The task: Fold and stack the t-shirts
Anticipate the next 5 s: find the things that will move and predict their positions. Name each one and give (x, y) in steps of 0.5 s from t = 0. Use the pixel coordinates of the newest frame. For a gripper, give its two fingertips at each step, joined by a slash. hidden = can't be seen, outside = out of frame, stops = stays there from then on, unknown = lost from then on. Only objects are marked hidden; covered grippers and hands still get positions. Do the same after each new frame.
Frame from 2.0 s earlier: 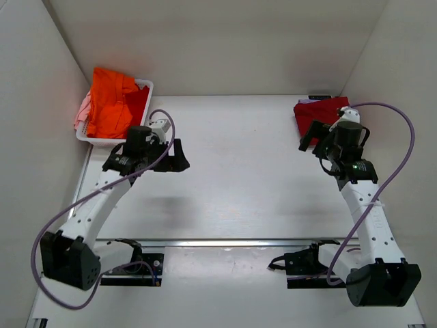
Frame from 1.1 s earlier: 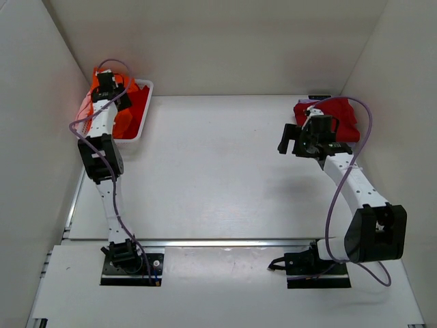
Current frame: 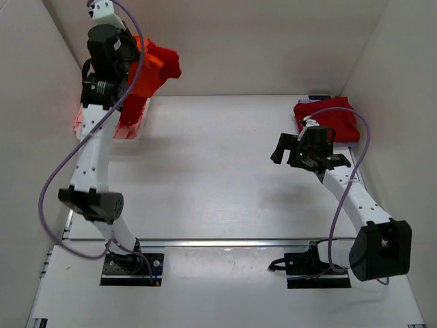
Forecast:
red t-shirt: (145, 83) (142, 94) (139, 105) (142, 115) (145, 125) (145, 125) (145, 125) (147, 125) (158, 108) (199, 118) (206, 163)
orange t-shirt: (137, 70) (124, 75) (111, 81) (111, 99) (111, 117) (111, 117) (111, 117) (110, 117) (114, 117) stops
pink t-shirt: (105, 120) (107, 116) (109, 112) (109, 107) (108, 102) stops
robot's left gripper: (132, 39)/(132, 39) (112, 56)/(112, 56) (98, 58)/(99, 57) (93, 73)/(105, 67) (132, 116)/(145, 111) (132, 114)/(142, 110) (134, 106)/(144, 101) (141, 111)/(142, 111) (163, 73)/(163, 73) (175, 52)/(175, 52) (173, 160)/(180, 156)
robot's right gripper: (272, 157)/(295, 160) (272, 159)/(295, 163) (269, 164)/(291, 169) (263, 166)/(285, 171) (264, 169)/(285, 174) (264, 170)/(285, 175) (265, 171)/(285, 176) (266, 171)/(286, 177) (267, 171)/(286, 177) (269, 168)/(289, 173) (256, 174)/(274, 176)

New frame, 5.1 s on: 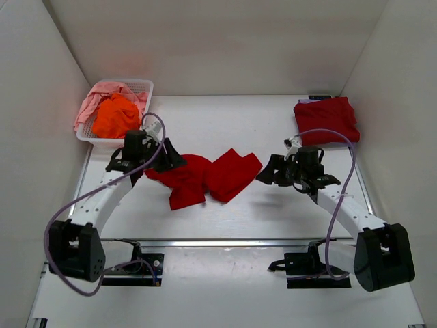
red t-shirt: (207, 177) (207, 177) (207, 177) (211, 174) (208, 148) (198, 151) (207, 156) (221, 152) (223, 148) stops
robot's left gripper: (178, 165)/(186, 162) (170, 199)/(180, 197) (171, 205)/(184, 205) (176, 184)/(176, 184) (137, 105)/(137, 105) (91, 70)/(91, 70) (172, 70)/(172, 70) (171, 143)/(179, 142) (166, 183)/(177, 183) (174, 194)/(180, 194) (176, 191)/(176, 191)
robot's right gripper: (257, 177)/(268, 178) (253, 171)/(272, 173) (254, 168)/(264, 170) (261, 163)/(262, 163) (299, 116)/(300, 116) (327, 121)/(328, 121) (289, 123)/(290, 123) (279, 140)/(289, 141) (288, 179)/(300, 183) (283, 188)/(296, 195) (287, 183)/(288, 183)

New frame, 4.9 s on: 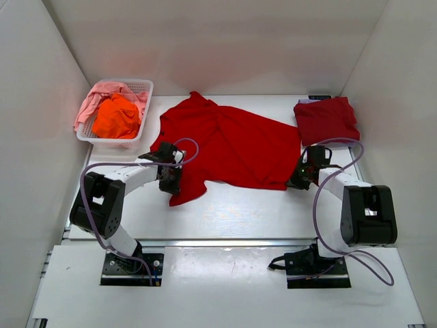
red t-shirt: (223, 148) (222, 148) (216, 150) (211, 145) (210, 120) (216, 148) (225, 189) stops
robot's left gripper: (178, 194)/(178, 194) (154, 78)/(154, 78) (122, 49)/(122, 49) (158, 64)/(158, 64) (153, 74)/(153, 74) (164, 199)/(164, 199) (165, 193)/(165, 193) stops
robot's right gripper: (286, 184)/(288, 184) (304, 120)/(305, 120) (326, 98)/(327, 98) (288, 108)/(289, 108) (293, 98)/(294, 98) (277, 189)/(291, 197) (281, 191)/(302, 202) (292, 169)/(303, 174) (300, 162)/(305, 164) stops

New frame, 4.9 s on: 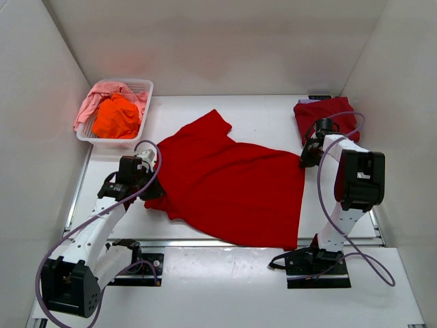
red t-shirt: (225, 188) (227, 186) (228, 186) (229, 185) (229, 184) (226, 178) (225, 166) (225, 165) (225, 165) (229, 133) (226, 124)
robot's left gripper: (165, 192)/(165, 192) (165, 193)/(165, 193) (165, 193)/(165, 193) (165, 193)/(165, 193) (166, 192)/(166, 192) (166, 192)/(166, 192) (167, 193)/(167, 193) (168, 192)/(168, 192) (169, 192)/(169, 192) (154, 93)/(154, 93) (123, 58)/(123, 58)
robot's right gripper: (300, 165)/(301, 166) (303, 157)/(305, 158) (308, 152)/(309, 152) (311, 142)/(328, 147) (281, 185)/(300, 191) (276, 173)/(281, 174) (279, 162)/(303, 164) (294, 193)/(311, 198) (300, 198)/(301, 199) (311, 119)/(313, 120) (343, 93)/(345, 93)

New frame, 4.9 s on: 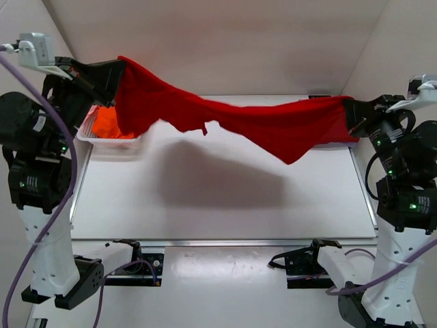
red t-shirt: (228, 115) (219, 165) (222, 93) (224, 141) (224, 175) (221, 177) (221, 174) stops
robot's left gripper: (124, 58)/(124, 58) (158, 81)/(158, 81) (139, 53)/(139, 53) (167, 163)/(167, 163) (172, 206)/(172, 206) (163, 185)/(163, 185) (162, 179)/(162, 179) (160, 177)/(160, 177) (154, 178)/(165, 175) (156, 185)/(165, 184) (151, 192)/(160, 192)
robot's right gripper: (345, 97)/(346, 97) (310, 100)/(312, 101) (318, 60)/(320, 60) (294, 166)/(295, 167) (292, 208)/(293, 209) (297, 205)/(298, 206) (297, 197)/(298, 198) (297, 194)/(298, 195) (294, 187)/(303, 193) (295, 184)/(296, 184) (289, 200)/(291, 200)

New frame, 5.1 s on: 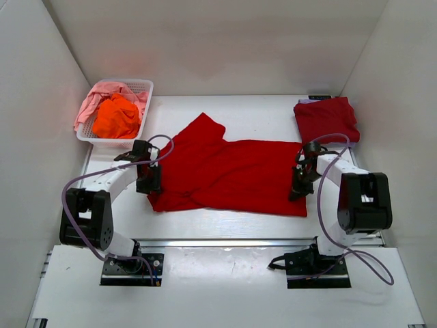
robot's left gripper: (150, 193)/(160, 193) (159, 201)/(159, 201) (146, 195)/(156, 196) (154, 198)/(163, 196) (163, 198)/(171, 196) (178, 154)/(185, 152) (170, 160)/(178, 157) (161, 160)/(171, 157) (172, 120)/(183, 119) (174, 133)/(186, 132) (184, 133)/(184, 133)
robot's right gripper: (291, 199)/(292, 199) (296, 194)/(297, 195) (303, 192)/(304, 193) (293, 190)/(299, 190) (288, 168)/(292, 167) (288, 178)/(290, 178) (287, 185)/(289, 185) (281, 184)/(283, 184) (280, 156)/(283, 156) (284, 157)/(290, 158) (286, 142)/(296, 144)

